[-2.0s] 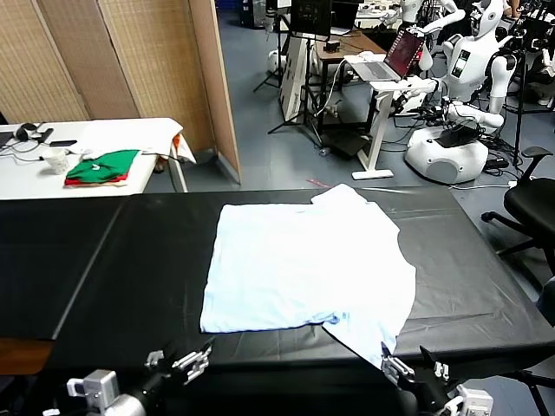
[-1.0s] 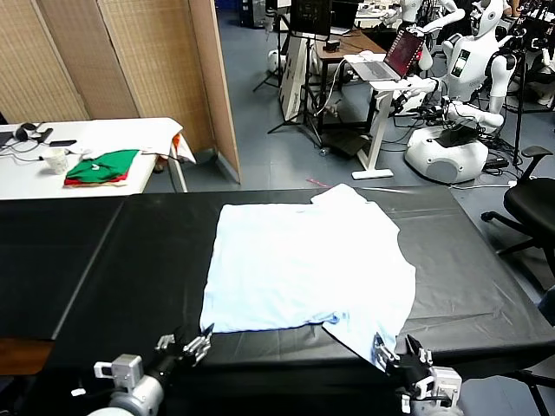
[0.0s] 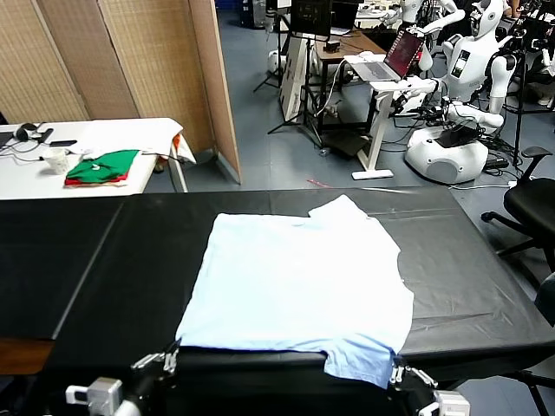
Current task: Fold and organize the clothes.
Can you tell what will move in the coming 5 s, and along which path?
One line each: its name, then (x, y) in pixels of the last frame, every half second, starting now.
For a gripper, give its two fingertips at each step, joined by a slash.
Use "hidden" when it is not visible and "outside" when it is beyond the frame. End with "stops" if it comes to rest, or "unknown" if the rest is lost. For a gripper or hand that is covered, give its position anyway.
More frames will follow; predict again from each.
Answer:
light blue T-shirt: (303, 289) (303, 276) (301, 261) (301, 257) (301, 257) (299, 260) (293, 266) (284, 280) (277, 290) stops
robot's left gripper: (179, 341)/(183, 342) (184, 296)/(187, 296) (191, 275)/(194, 275) (193, 269)/(205, 269) (179, 287)/(211, 287) (179, 298)/(211, 298) (188, 304)/(192, 304) (166, 336)/(169, 336) (141, 346)/(174, 347) (156, 283)/(191, 284) (167, 245)/(197, 244)
robot's right gripper: (386, 329)/(383, 329) (374, 280)/(371, 280) (371, 258)/(369, 258) (391, 271)/(359, 272) (409, 297)/(374, 296) (396, 298)/(384, 297) (391, 314)/(388, 314) (386, 332)/(380, 332) (400, 297)/(363, 298) (386, 244)/(353, 245) (364, 223)/(336, 226)

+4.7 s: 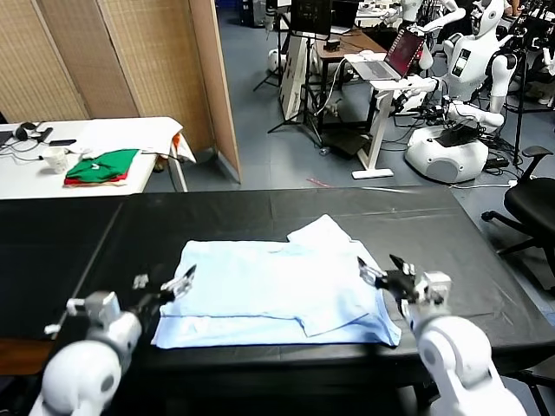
light blue T-shirt: (277, 290) (277, 290) (277, 290) (277, 290) (277, 290) (277, 292) (277, 302) (277, 310) stops
robot's left gripper: (165, 259)/(197, 259) (170, 241)/(199, 240) (180, 244)/(207, 243) (190, 243)/(200, 243) (193, 242)/(196, 242) (179, 250)/(182, 251) (174, 285)/(177, 286) (172, 304)/(182, 306) (162, 281)/(196, 284) (168, 284)/(199, 285) (179, 285)/(186, 286)
robot's right gripper: (379, 232)/(349, 234) (358, 220)/(330, 224) (351, 223)/(326, 227) (338, 225)/(334, 225) (348, 218)/(346, 219) (365, 252)/(362, 252) (368, 284)/(365, 285) (371, 280)/(356, 283) (387, 259)/(355, 262) (378, 264)/(350, 265) (369, 261)/(366, 261)

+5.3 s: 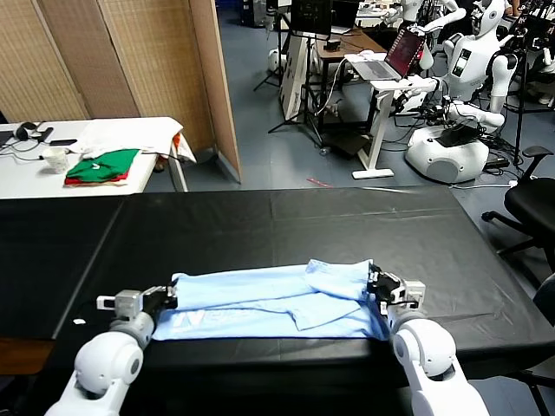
light blue T-shirt: (273, 302) (273, 302) (273, 302) (273, 302) (272, 303) (204, 304) (223, 303) (239, 302) (244, 302) stops
robot's left gripper: (179, 278)/(182, 278) (157, 274)/(189, 275) (151, 295)/(184, 290) (163, 306)/(193, 301) (174, 304)/(179, 303) (101, 290)/(107, 290) (158, 282)/(164, 281) (242, 279)/(247, 279) (271, 282)/(275, 282) (269, 287)/(290, 285) (219, 279)/(251, 277)
robot's right gripper: (365, 260)/(362, 260) (392, 258)/(360, 257) (390, 261)/(357, 260) (389, 260)/(356, 260) (391, 260)/(358, 259) (391, 265)/(358, 264) (402, 279)/(368, 275) (404, 288)/(369, 284) (402, 288)/(368, 285) (383, 284)/(349, 283) (337, 274)/(305, 281)

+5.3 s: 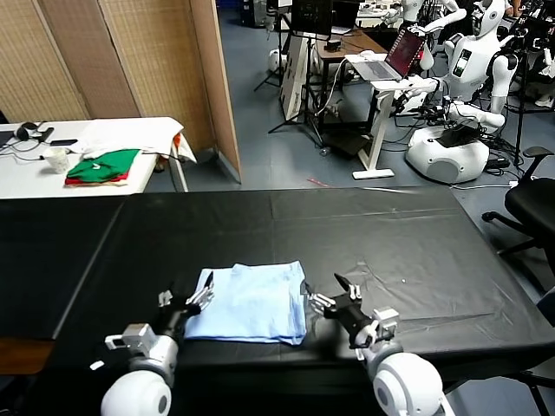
light blue T-shirt: (247, 304) (247, 304) (234, 302) (168, 289) (102, 276) (149, 289) (192, 296) (196, 298) (207, 298) (243, 296) (261, 295)
robot's left gripper: (186, 277)/(218, 274) (185, 299)/(212, 289) (200, 299)/(205, 297) (164, 283)/(168, 283) (73, 245)/(78, 246) (176, 278)/(180, 278) (240, 286)/(247, 286) (204, 270)/(241, 275) (180, 274)/(218, 278) (168, 275)/(207, 276) (166, 284)/(203, 284)
robot's right gripper: (335, 274)/(303, 282) (341, 271)/(309, 278) (341, 269)/(309, 276) (353, 272)/(321, 277) (349, 277)/(317, 281) (351, 280)/(319, 284) (325, 286)/(295, 290) (280, 295)/(251, 302) (254, 303)/(239, 307) (286, 302)/(283, 302) (324, 291)/(309, 297)

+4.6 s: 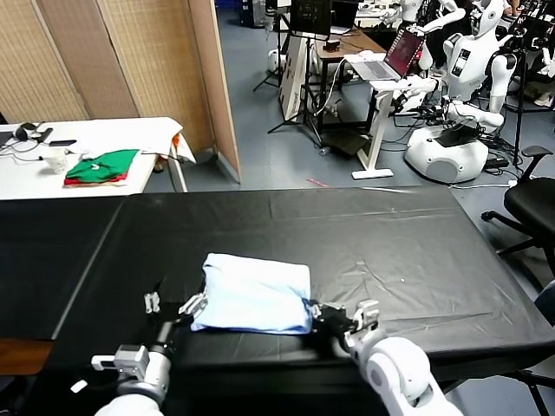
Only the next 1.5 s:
robot's left gripper: (170, 276)/(207, 277) (163, 285)/(201, 285) (153, 305)/(193, 306) (156, 324)/(196, 326)
robot's right gripper: (297, 299)/(295, 300) (332, 289)/(310, 297) (361, 284)/(327, 295) (390, 299)/(350, 310)

